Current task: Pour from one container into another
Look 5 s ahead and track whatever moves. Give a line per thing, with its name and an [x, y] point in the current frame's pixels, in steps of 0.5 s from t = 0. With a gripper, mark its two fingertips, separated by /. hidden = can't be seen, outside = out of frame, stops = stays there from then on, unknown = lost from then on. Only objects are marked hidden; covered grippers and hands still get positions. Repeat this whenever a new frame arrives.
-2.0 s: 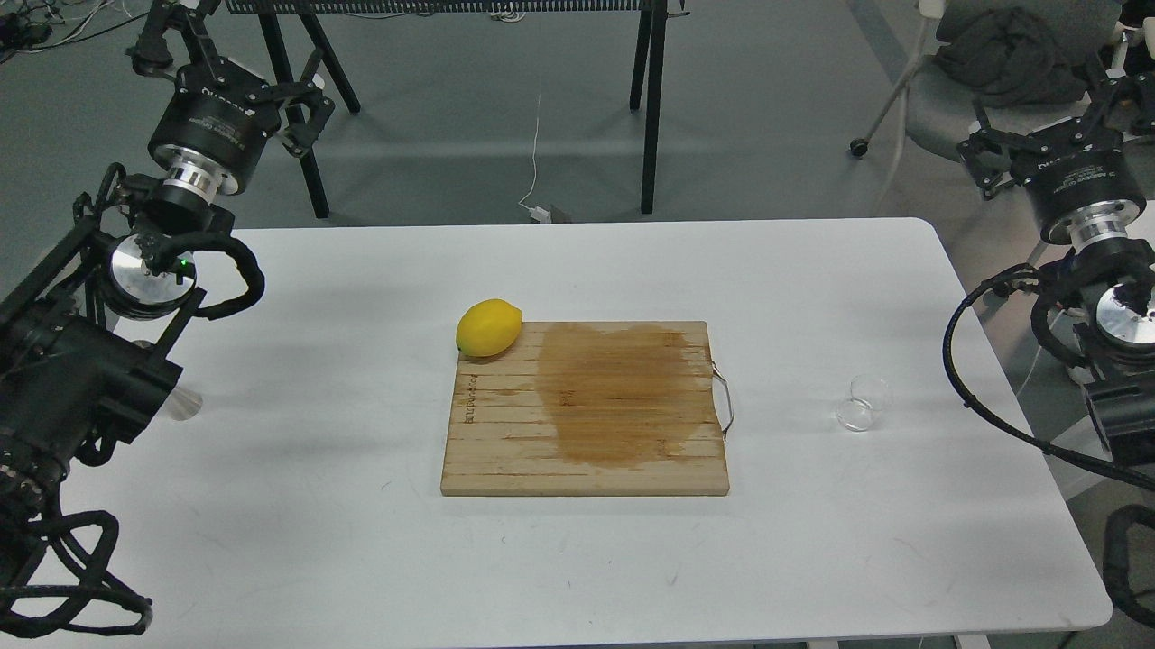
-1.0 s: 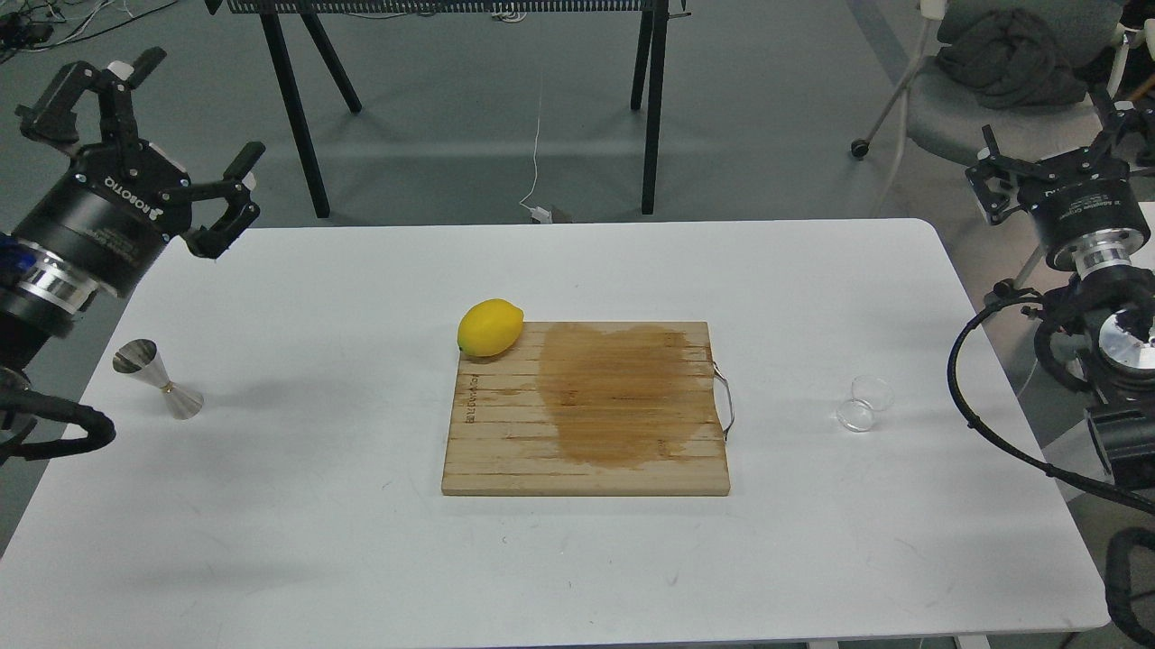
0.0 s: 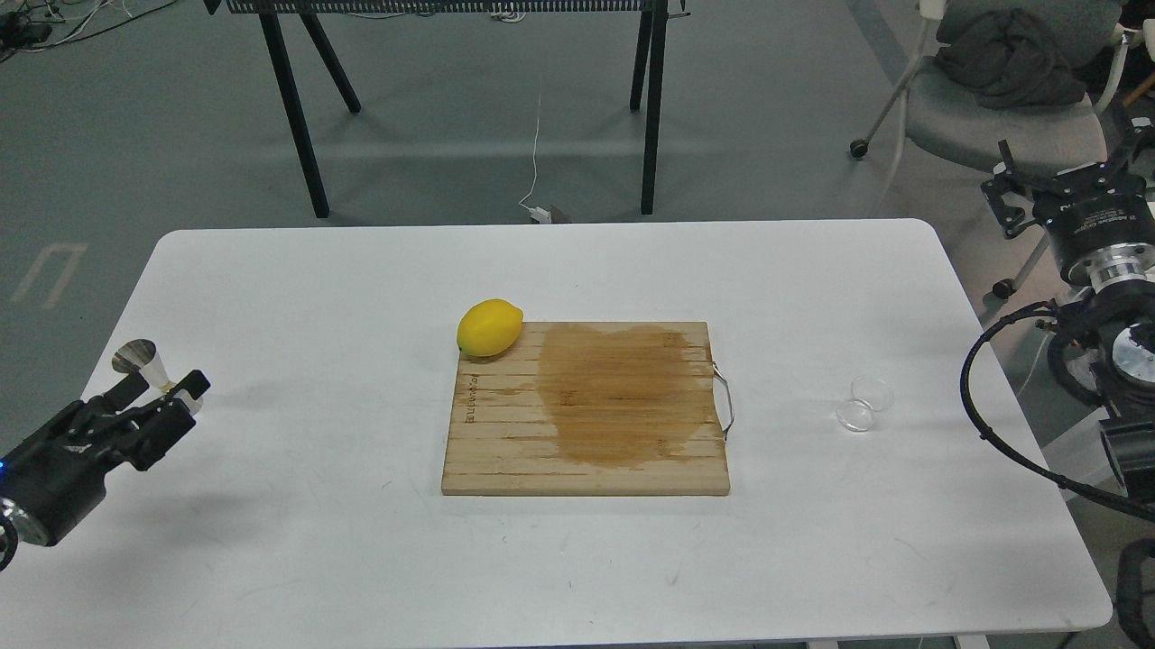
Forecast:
steel double-cone jigger: [159, 379] [159, 379] [159, 379] [159, 378] [164, 376] [169, 374] [182, 288] [359, 214] [552, 279] [593, 348] [589, 360]
robot's left gripper: [204, 369]/[150, 371] [166, 425]/[105, 422] [190, 383]/[130, 379] [202, 383]/[152, 383] [189, 377]/[163, 378] [178, 379]/[172, 379] [187, 298]/[182, 298] [381, 197]/[378, 195] [614, 314]/[611, 310] [615, 372]/[612, 369] [598, 368]/[593, 364]
robot's right gripper: [1115, 105]/[1011, 140] [1111, 108]/[1007, 141] [1110, 105]/[1006, 139] [1114, 105]/[1010, 139] [1111, 106]/[1008, 140] [1108, 117]/[1005, 150] [1127, 121]/[1023, 153] outside/[1079, 169] outside/[1098, 172] stops

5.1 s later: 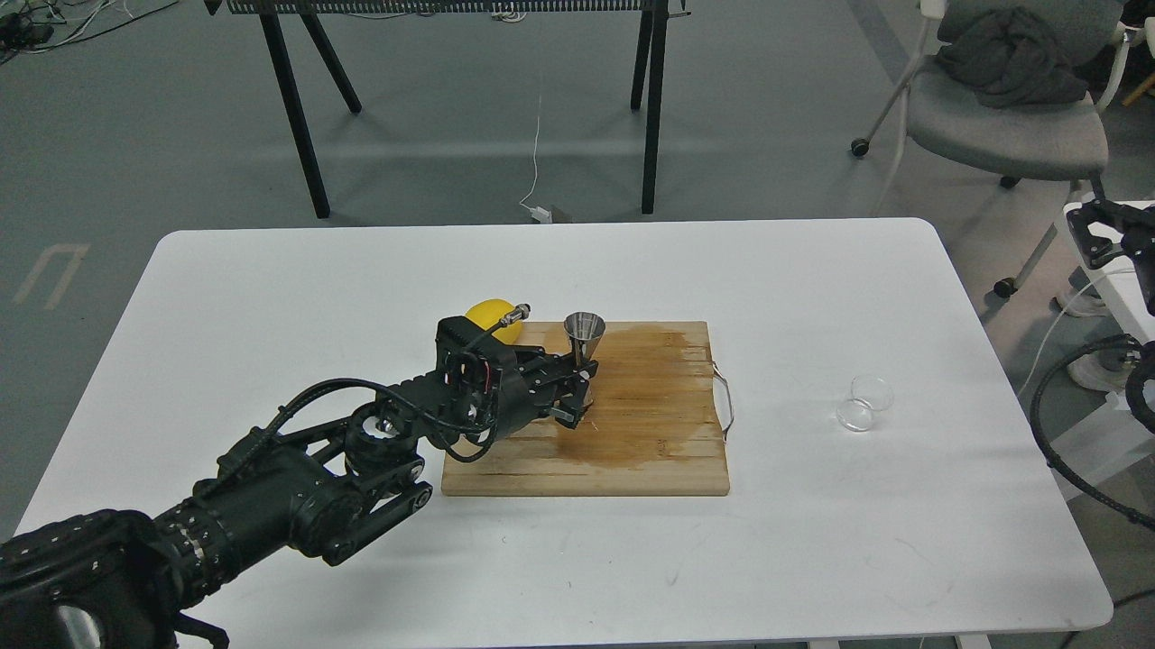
robot's left gripper: [593, 368]/[587, 364] [599, 374]/[580, 360] [608, 381]/[579, 358] [611, 384]/[577, 357] [560, 406]/[512, 366] [489, 299]/[434, 277] [302, 64]/[346, 141] [226, 90]/[307, 149] [221, 85]/[303, 144] [219, 93]/[301, 152] [222, 95]/[304, 154]
robot's right gripper: outside/[1103, 170] outside/[1099, 171] outside/[1102, 171] outside/[1096, 172] outside/[1095, 172] outside/[1140, 192] outside/[1097, 242] [1070, 339]/[976, 358] [955, 406]/[879, 421] [917, 407]/[845, 420] [891, 410]/[823, 424]

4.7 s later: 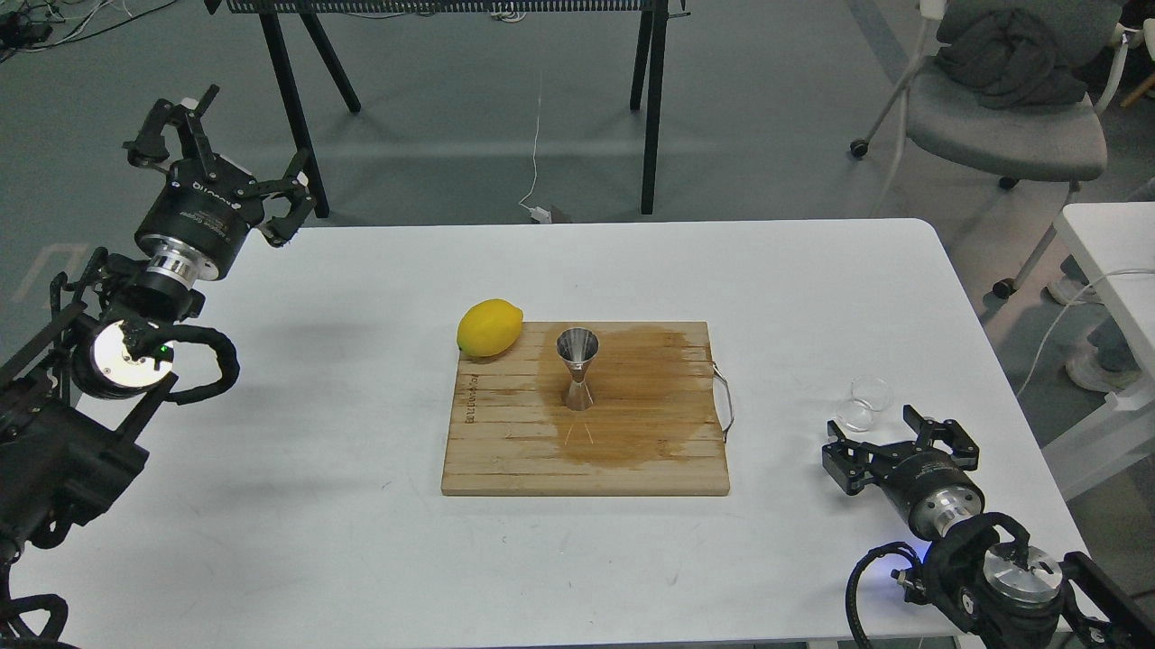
small clear glass beaker: [864, 404] [864, 404] [868, 402] [873, 398] [870, 393] [850, 345] [749, 288] [666, 272] [623, 284] [597, 292] [588, 291]
robot's left gripper: [219, 92]/[300, 151] [225, 96]/[306, 154] [225, 96]/[307, 154] [226, 95]/[308, 153] [224, 94]/[306, 152] [219, 92]/[302, 150] [213, 92]/[297, 150] [212, 94]/[296, 152] [208, 102]/[292, 159] [202, 113]/[286, 168] [190, 117]/[276, 171]
robot's right gripper: [905, 410]/[835, 423] [889, 409]/[822, 422] [894, 402]/[836, 411] [900, 394]/[853, 400] [882, 386]/[860, 390] [858, 332]/[836, 338] [761, 263]/[743, 277] [646, 255]/[633, 275] [616, 260]/[609, 281] [606, 273]/[604, 293] [589, 273]/[589, 293]

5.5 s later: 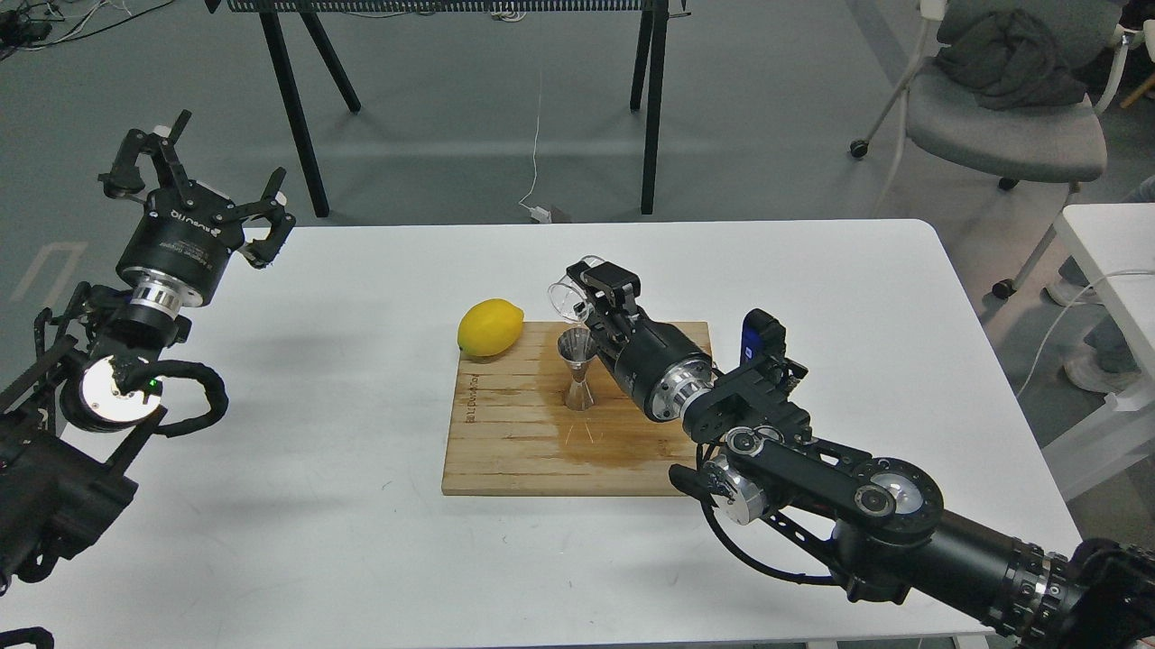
small clear glass beaker: [579, 290] [575, 284] [573, 286] [586, 277] [582, 274] [629, 238] [741, 250] [827, 294] [853, 364] [852, 393] [850, 395]
robot's right gripper: [576, 273]/[578, 292] [568, 269]/[571, 288] [564, 276]/[570, 293] [580, 265]/[588, 279] [569, 258]/[581, 268] [602, 242]/[611, 253] [771, 205]/[758, 223] [845, 284]/[826, 291] [860, 362]/[842, 366] [861, 384]/[836, 389] [875, 387]/[824, 398]

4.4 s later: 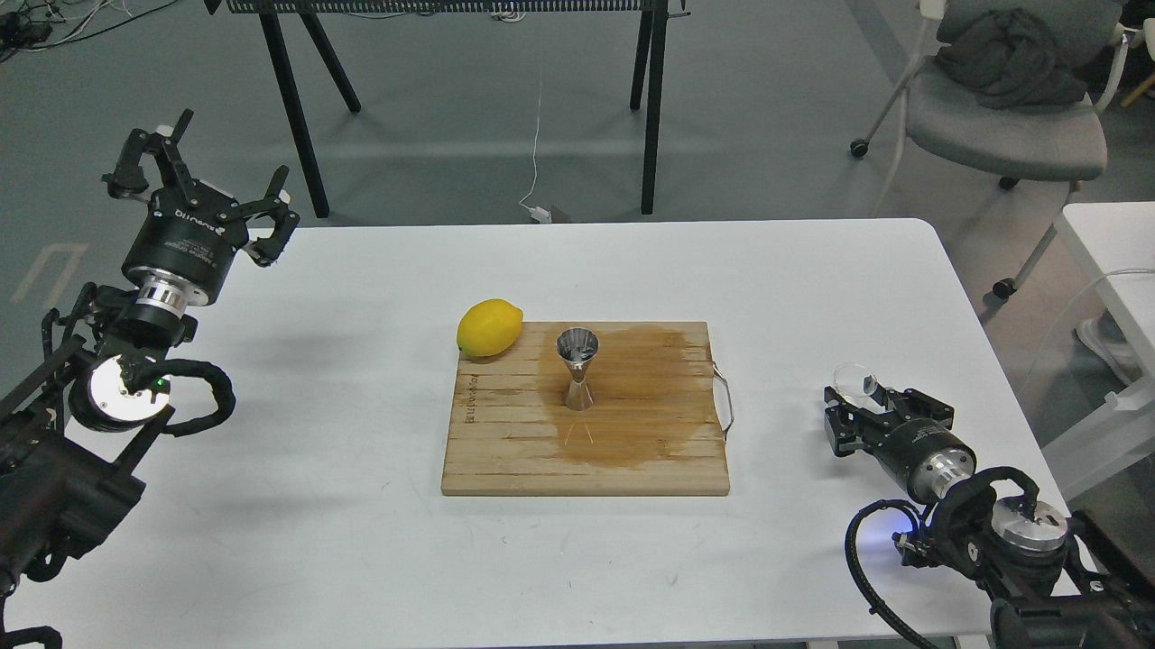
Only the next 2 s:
robot's left gripper: [193, 117]/[280, 168] [193, 117]/[280, 168] [194, 117]/[281, 168] [186, 113]/[274, 165] [166, 99]/[258, 150]
robot's right gripper: [861, 383]/[837, 389] [872, 386]/[826, 397] [884, 388]/[821, 402] [923, 344]/[851, 372] [979, 123]/[894, 178]

